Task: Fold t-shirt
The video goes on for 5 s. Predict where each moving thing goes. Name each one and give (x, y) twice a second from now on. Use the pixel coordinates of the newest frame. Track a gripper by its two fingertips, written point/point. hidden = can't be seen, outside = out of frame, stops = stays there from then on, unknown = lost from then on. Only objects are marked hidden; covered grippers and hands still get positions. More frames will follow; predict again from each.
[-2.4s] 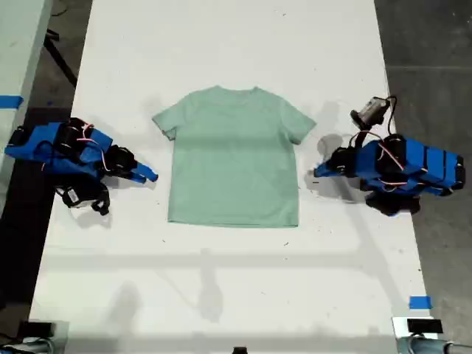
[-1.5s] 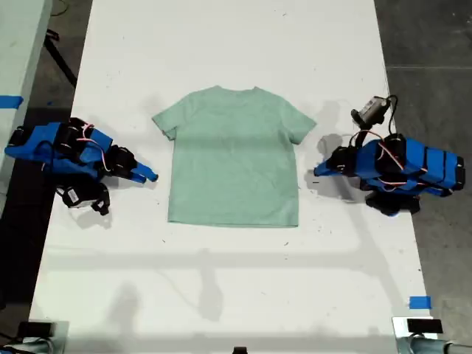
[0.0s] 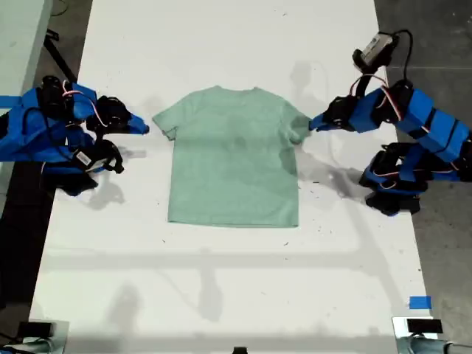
robot's left gripper: (145, 132)/(146, 131) (139, 97)/(157, 93) (145, 104)/(167, 102) (152, 106)/(173, 104) (153, 108)/(175, 105) (153, 108)/(175, 105) (153, 108)/(175, 105) (153, 108)/(175, 106) (154, 109)/(176, 108) (166, 117)/(179, 117) (165, 111)/(166, 111)
robot's right gripper: (317, 127)/(313, 125) (326, 106)/(310, 103) (331, 108)/(314, 105) (323, 119)/(305, 117) (318, 121)/(315, 120) (308, 106)/(307, 106) (273, 100)/(272, 100) (253, 119)/(250, 119) (262, 103)/(242, 101) (271, 111)/(254, 110) (283, 115)/(267, 114)

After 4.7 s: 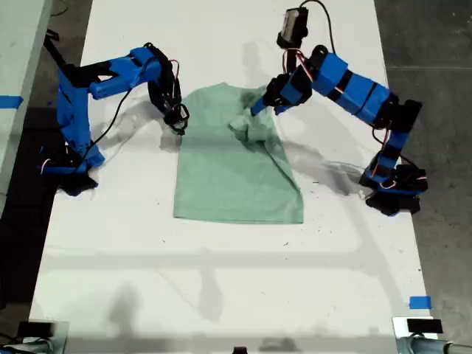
mint green t-shirt: (235, 156) (226, 151) (228, 152) (229, 153) (229, 153) (232, 153) (235, 153) (232, 152) (224, 151) stops
robot's left gripper: (167, 116)/(168, 116) (165, 97)/(165, 97) (208, 94)/(209, 94) (221, 91)/(238, 91) (195, 133)/(210, 139) (183, 164)/(198, 171) (181, 165)/(196, 172) (180, 165)/(195, 171) (179, 165)/(194, 171) (172, 168)/(188, 174) (172, 188)/(188, 192)
robot's right gripper: (276, 112)/(259, 111) (286, 117)/(270, 116) (293, 120)/(278, 118) (300, 123)/(286, 120) (299, 158)/(283, 160) (297, 181)/(281, 183) (295, 186)/(292, 186) (283, 177)/(282, 178) (243, 187)/(242, 187) (245, 174)/(227, 178) (251, 171)/(235, 175)

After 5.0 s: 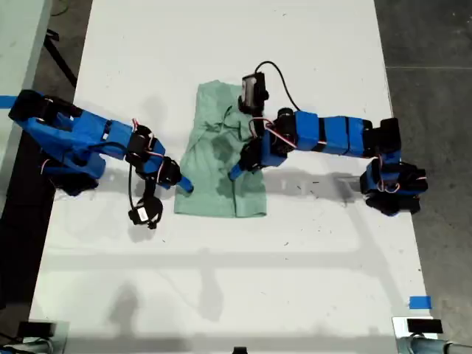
robot's left gripper: (172, 188)/(188, 192) (172, 193)/(173, 193) (174, 184)/(175, 184) (213, 198)/(213, 199) (208, 181)/(227, 192) (151, 152)/(170, 155) (179, 190)/(198, 195) (187, 201)/(206, 208) (194, 209)/(213, 218) (195, 210)/(196, 210) (194, 229)/(195, 230)
robot's right gripper: (251, 171)/(235, 175) (254, 172)/(240, 176) (256, 173)/(243, 176) (267, 171)/(254, 174) (269, 171)/(257, 173) (290, 164)/(281, 164) (273, 183)/(260, 183) (260, 195)/(243, 197) (257, 209)/(240, 214) (254, 213)/(253, 213) (259, 231)/(258, 231)

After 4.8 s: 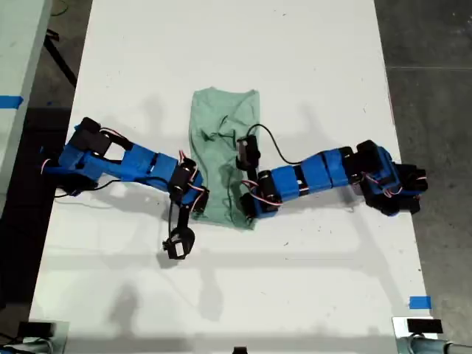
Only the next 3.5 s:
mint green t-shirt: (224, 157) (223, 160) (224, 156) (227, 147) (227, 143) (227, 139) stops
robot's left gripper: (194, 215)/(195, 216) (192, 237)/(193, 238) (215, 169)/(215, 170) (212, 124)/(212, 124) (206, 113)/(225, 117) (183, 89)/(207, 90) (152, 114)/(160, 112) (154, 154)/(154, 154)
robot's right gripper: (257, 219)/(256, 219) (257, 230)/(256, 230) (241, 167)/(240, 168) (246, 132)/(245, 132) (258, 117)/(244, 115) (299, 96)/(278, 91) (334, 125)/(330, 123) (323, 167)/(323, 167)

